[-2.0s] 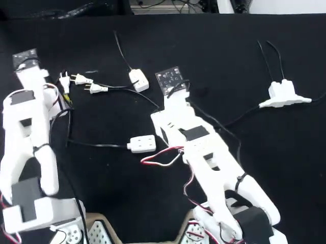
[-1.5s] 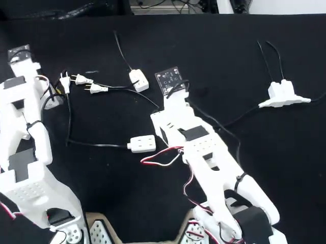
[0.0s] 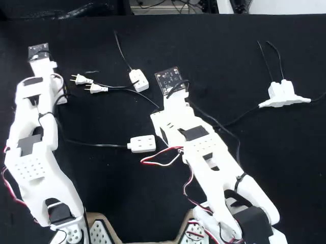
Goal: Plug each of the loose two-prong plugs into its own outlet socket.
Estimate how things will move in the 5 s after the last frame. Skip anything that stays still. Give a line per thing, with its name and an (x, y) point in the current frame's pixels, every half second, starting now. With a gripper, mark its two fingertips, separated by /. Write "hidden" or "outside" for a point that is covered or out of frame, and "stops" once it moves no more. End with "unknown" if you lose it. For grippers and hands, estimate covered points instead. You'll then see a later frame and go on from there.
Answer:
left gripper: (63, 90)/(57, 89) (55, 84)/(49, 84) (83, 117)/(75, 117) (136, 145)/(130, 142) (163, 158)/(154, 151) (140, 140)/(128, 139) (115, 138)/(103, 138) (111, 138)/(99, 137) stops
right gripper: (161, 121)/(171, 117) (161, 121)/(171, 117) (162, 109)/(174, 105) (206, 124)/(219, 121) (224, 132)/(237, 130) (210, 131)/(224, 128) (178, 133)/(191, 129) (161, 142)/(172, 137) (157, 146)/(168, 142) (158, 145)/(167, 143) (160, 145)/(167, 144)

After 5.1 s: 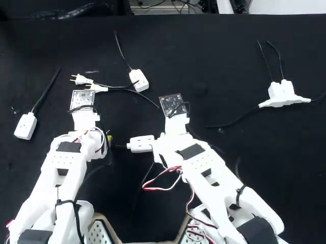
white two-prong plug: hidden (167, 142) (162, 143) hidden hidden (177, 121) (171, 123) hidden hidden hidden hidden
left gripper: (112, 137)/(99, 137) (112, 137)/(99, 137) (112, 137)/(99, 137) (112, 137)/(99, 137) (112, 137)/(99, 137) (111, 137)/(98, 137) (108, 136)/(94, 136) (104, 135)/(91, 136) (101, 135)/(89, 136) stops
right gripper: (160, 145)/(167, 144) (166, 143)/(172, 142) (160, 145)/(168, 143) (158, 147)/(167, 144) (163, 142)/(170, 140) (175, 126)/(182, 122) (170, 131)/(175, 126) (166, 145)/(171, 140) (162, 159)/(167, 154) stops

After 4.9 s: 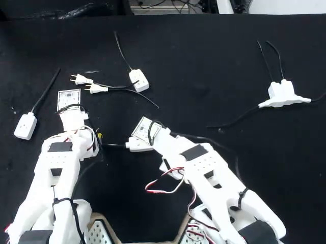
white two-prong plug: hidden hidden (163, 148) (151, 137) (136, 138) (122, 143) (114, 145) (116, 145) stops
left gripper: (101, 135)/(89, 136) (101, 135)/(89, 136) (101, 136)/(89, 137) (99, 134)/(85, 135) (92, 127)/(74, 129) (94, 123)/(74, 127) (101, 125)/(81, 127) (103, 124)/(84, 125) (103, 125)/(84, 126) (104, 126)/(85, 126) (106, 128)/(87, 128)
right gripper: (163, 159)/(168, 154) (165, 160)/(169, 155) (162, 153)/(167, 148) (150, 143)/(155, 137) (134, 144)/(140, 138) (122, 149)/(127, 143) (113, 151)/(119, 144) (115, 152)/(121, 145) stops

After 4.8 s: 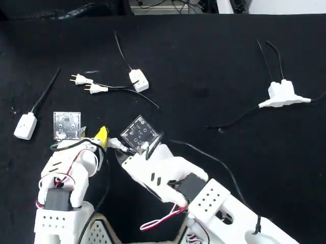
white two-prong plug: (116, 144) (118, 147) (118, 147) (119, 148) (122, 148) (127, 148) hidden hidden hidden hidden hidden
left gripper: (105, 126)/(86, 127) (108, 131)/(89, 131) (109, 131)/(90, 131) (110, 132)/(91, 132) (109, 132)/(90, 132) (104, 132)/(86, 133) stops
right gripper: (115, 150)/(122, 144) (118, 153)/(124, 146) (118, 153)/(124, 146) (119, 153)/(125, 146) (122, 154)/(128, 147) (134, 154)/(139, 147) (164, 152)/(169, 146) (171, 153)/(175, 148) (173, 157)/(176, 151) (172, 160)/(174, 154) (172, 161)/(173, 155)

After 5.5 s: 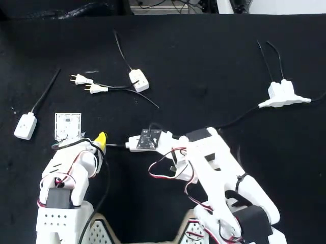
white two-prong plug: hidden hidden hidden hidden (119, 145) (120, 145) (122, 144) (121, 145) (119, 147) (117, 150) (116, 152)
left gripper: (104, 132)/(85, 133) (104, 132)/(85, 133) (105, 132)/(86, 133) (107, 132)/(89, 133) (109, 133)/(91, 133) (109, 132)/(92, 132) (109, 131)/(92, 131) (107, 130)/(89, 131) (104, 128)/(86, 131) (106, 127)/(88, 129) (108, 126)/(90, 128)
right gripper: (172, 162)/(173, 156) (171, 162)/(173, 156) (162, 161)/(165, 155) (142, 156)/(146, 150) (123, 152)/(128, 145) (119, 151)/(125, 144) (120, 151)/(126, 144) (119, 152)/(125, 145) (117, 154)/(123, 147) (116, 157)/(122, 150) (115, 159)/(121, 152)

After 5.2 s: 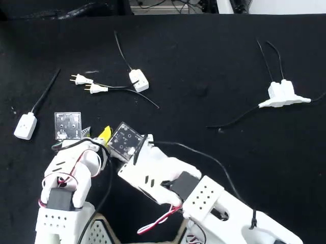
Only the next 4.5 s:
white two-prong plug: (116, 154) (116, 154) (117, 154) (119, 154) (124, 146) (131, 140) (139, 138) (145, 136) hidden hidden
left gripper: (109, 126)/(91, 127) (109, 125)/(90, 126) (109, 125)/(90, 126) (109, 125)/(91, 126) (112, 128)/(93, 129) (111, 129)/(93, 130) (108, 129)/(90, 130) (106, 130)/(88, 131) (110, 136)/(94, 137) (114, 136)/(101, 135)
right gripper: (114, 160)/(120, 153) (114, 160)/(121, 153) (114, 160)/(121, 153) (114, 159)/(122, 152) (118, 150)/(126, 143) (126, 144)/(134, 137) (136, 142)/(142, 135) (144, 139)/(150, 133) (147, 133)/(152, 129) (149, 133)/(154, 128)

